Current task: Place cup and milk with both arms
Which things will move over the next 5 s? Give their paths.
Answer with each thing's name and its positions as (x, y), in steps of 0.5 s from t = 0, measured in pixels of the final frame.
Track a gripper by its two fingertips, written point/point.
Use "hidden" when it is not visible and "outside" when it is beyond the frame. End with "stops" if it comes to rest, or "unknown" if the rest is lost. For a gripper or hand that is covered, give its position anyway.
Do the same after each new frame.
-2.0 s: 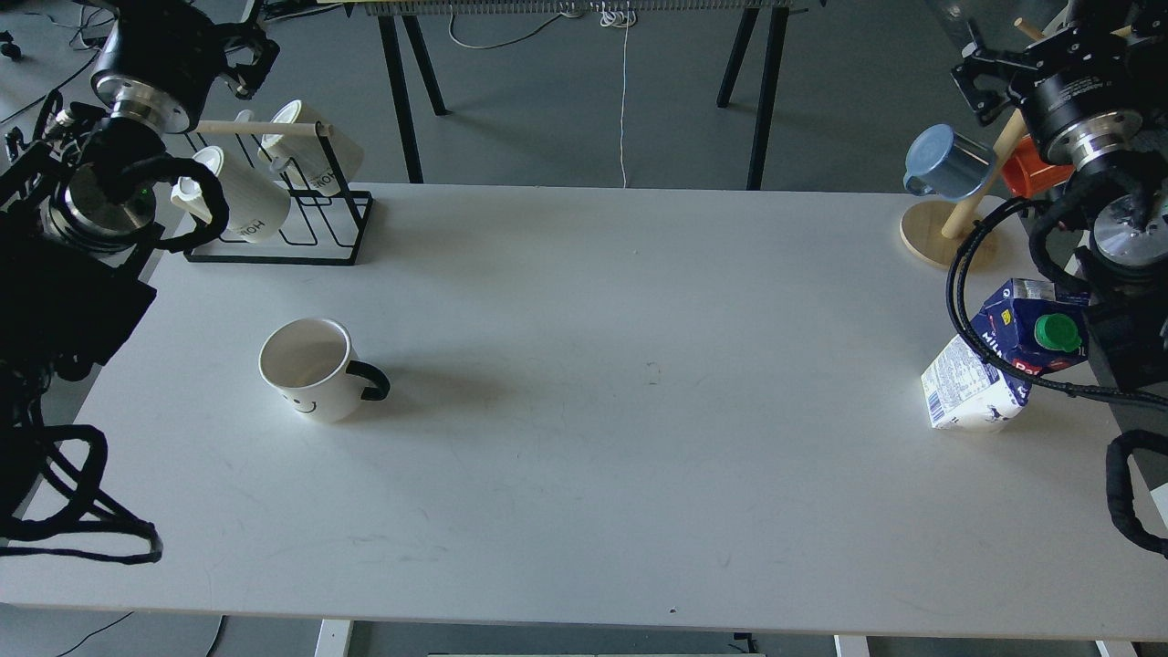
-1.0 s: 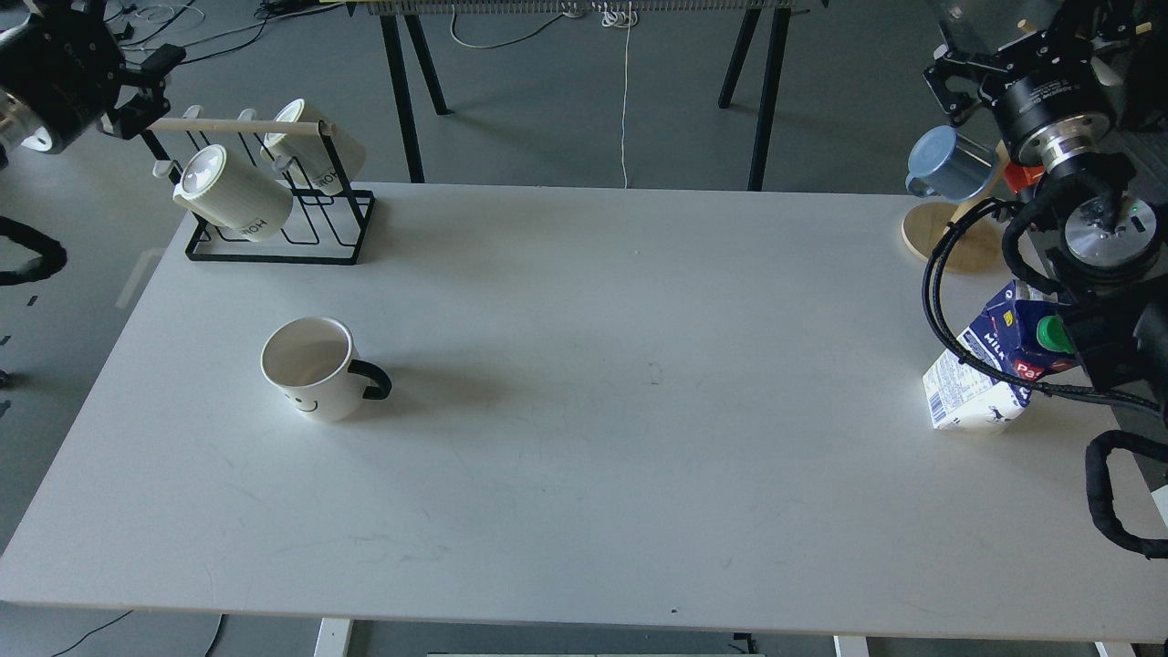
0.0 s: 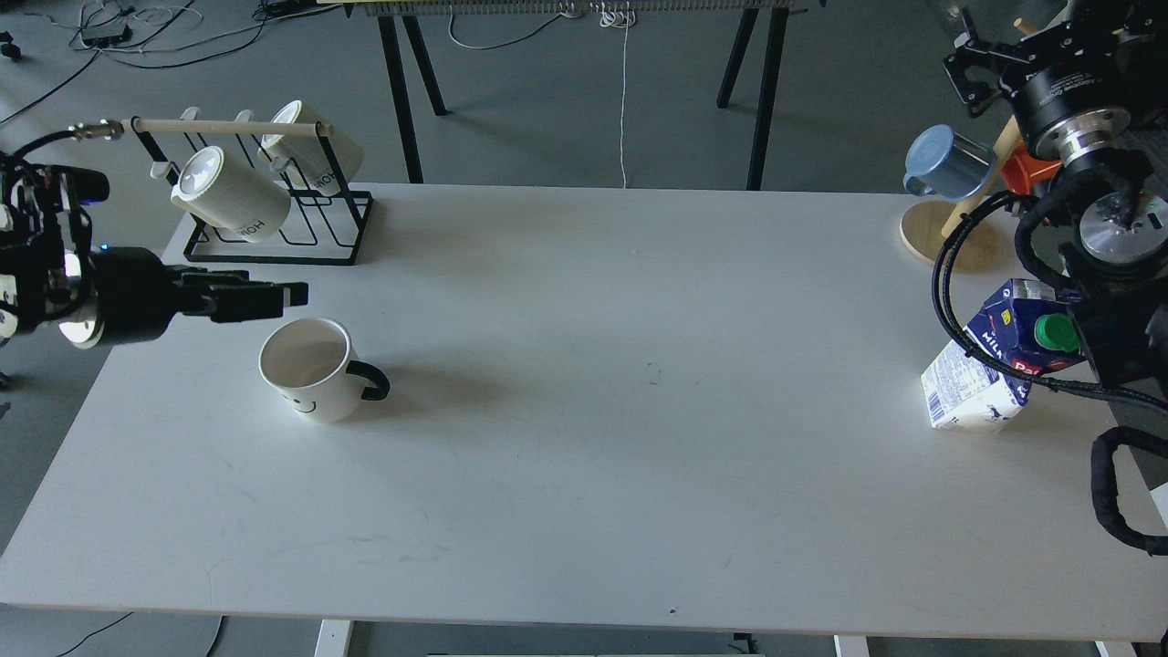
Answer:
white mug with black handle: (318, 370) (318, 370) (318, 370) (319, 372) (388, 342) (596, 404) (667, 402) (681, 429) stops
robot's left gripper: (296, 298)/(241, 294) (306, 361)/(252, 346) (290, 347)/(241, 337) (288, 368)/(279, 364) (362, 319)/(360, 317) (585, 368)/(583, 364) (661, 367)/(656, 360) (679, 410)/(655, 372) (698, 282)/(643, 242) outside/(500, 42) outside
robot's right gripper: outside/(956, 19) outside/(954, 19) outside/(956, 21) outside/(957, 21) outside/(962, 18) outside outside outside outside outside outside/(1008, 40)

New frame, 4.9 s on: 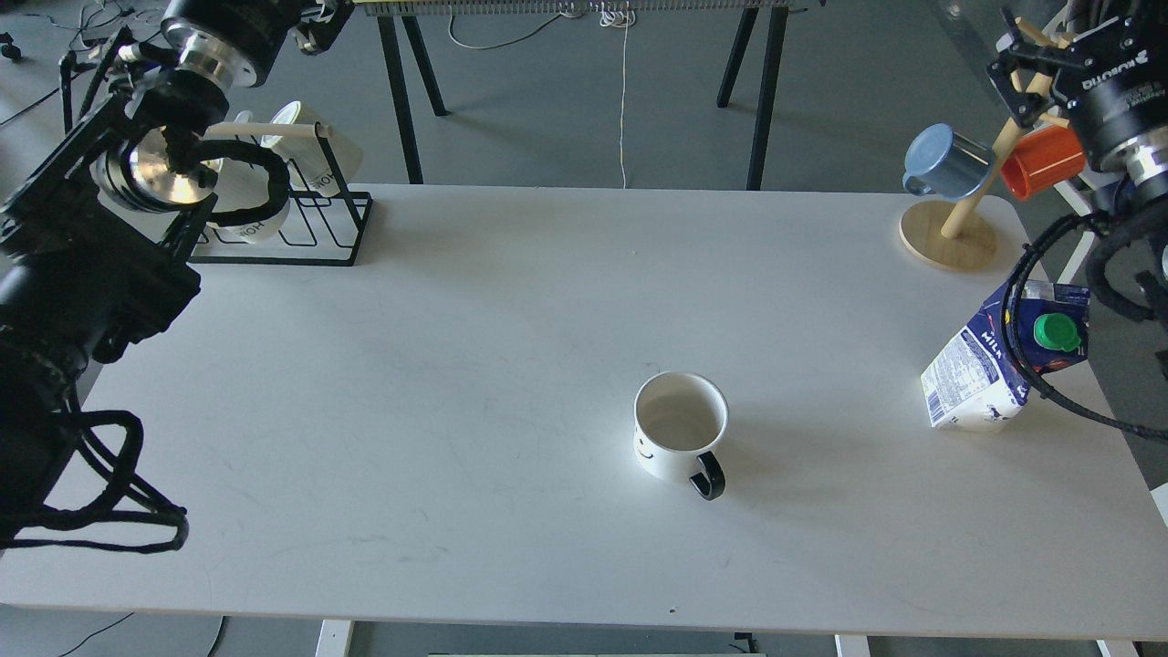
blue and white milk carton: (1002, 356) (1002, 356) (1002, 356) (1002, 356) (1002, 356) (1002, 356) (1006, 342) (856, 368) (785, 388) (747, 387) (746, 385)
robot's left gripper: outside outside/(383, 16) outside/(366, 11) outside/(369, 14) outside/(357, 10) outside/(347, 9) outside/(343, 3) outside/(342, 10) stops
robot's right gripper: outside/(998, 19) outside/(1141, 71) outside (1132, 453)/(1037, 463) (1034, 389)/(946, 402) (1055, 355)/(992, 362) (1020, 340)/(1015, 340) (851, 347)/(846, 349) (784, 390)/(779, 392) (745, 390)/(735, 394) (789, 391)/(716, 415)

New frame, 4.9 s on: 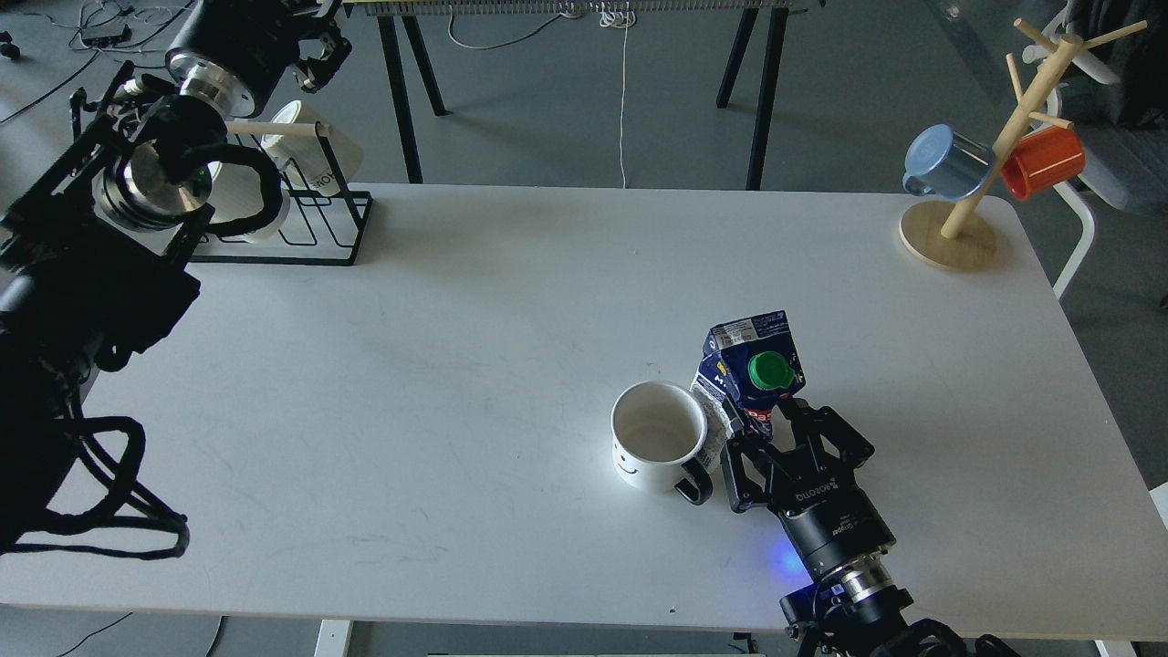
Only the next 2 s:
robot's left gripper: outside/(350, 16) outside/(346, 15) outside/(337, 14) outside/(327, 30) outside/(309, 25)
robot's right gripper: (789, 391)/(716, 414) (797, 421)/(722, 453) (964, 379)/(872, 425) outside/(1068, 71) outside

